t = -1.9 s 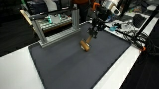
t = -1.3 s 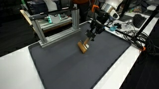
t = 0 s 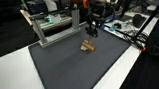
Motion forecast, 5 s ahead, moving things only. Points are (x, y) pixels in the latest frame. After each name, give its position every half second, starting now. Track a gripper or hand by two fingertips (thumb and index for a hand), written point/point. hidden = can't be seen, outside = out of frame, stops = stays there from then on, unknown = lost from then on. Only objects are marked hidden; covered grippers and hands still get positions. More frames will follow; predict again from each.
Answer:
wooden hand roller: (89, 44) (88, 41) (86, 44) (86, 44) (87, 44) (88, 43) (90, 41) (92, 37) (94, 33) (96, 30) (96, 31)
human hand: outside outside outside outside outside outside outside outside outside (94, 10)/(95, 12) (91, 10)/(92, 11)
gripper: (94, 32)/(90, 30) (93, 30)/(88, 28) (90, 34)/(86, 32) (90, 35)/(86, 33) (91, 34)/(87, 32) (92, 34)/(88, 32) (93, 33)/(89, 31) (96, 32)/(91, 31) (102, 27)/(98, 26) (100, 16)/(97, 14) (100, 17)/(97, 15)

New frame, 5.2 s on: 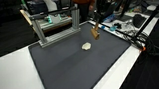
wooden hand roller: (96, 31) (93, 35) (87, 36) (89, 39) (88, 42) (87, 43) (83, 41) (84, 41) (87, 42) (86, 43) (85, 41)
gripper: (100, 18)/(98, 16) (95, 19)/(95, 17) (89, 24)/(91, 22) (91, 27)/(93, 25) (90, 33)/(93, 31) (89, 34)/(92, 32) (85, 34)/(89, 33) (89, 31)/(93, 29) (90, 32)/(94, 30) (89, 37)/(93, 35) (86, 36)/(89, 34)

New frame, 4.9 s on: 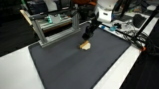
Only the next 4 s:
wooden hand roller: (84, 43) (87, 37) (89, 32) (80, 25) (73, 23) (70, 21) (70, 18) stops
gripper: (87, 36)/(90, 34) (87, 35)/(90, 33) (94, 20)/(97, 19) (80, 12)/(84, 11) (69, 10)/(74, 10) (68, 9)/(73, 9) (67, 5)/(71, 4) (66, 6)/(70, 5) (63, 6)/(71, 4)

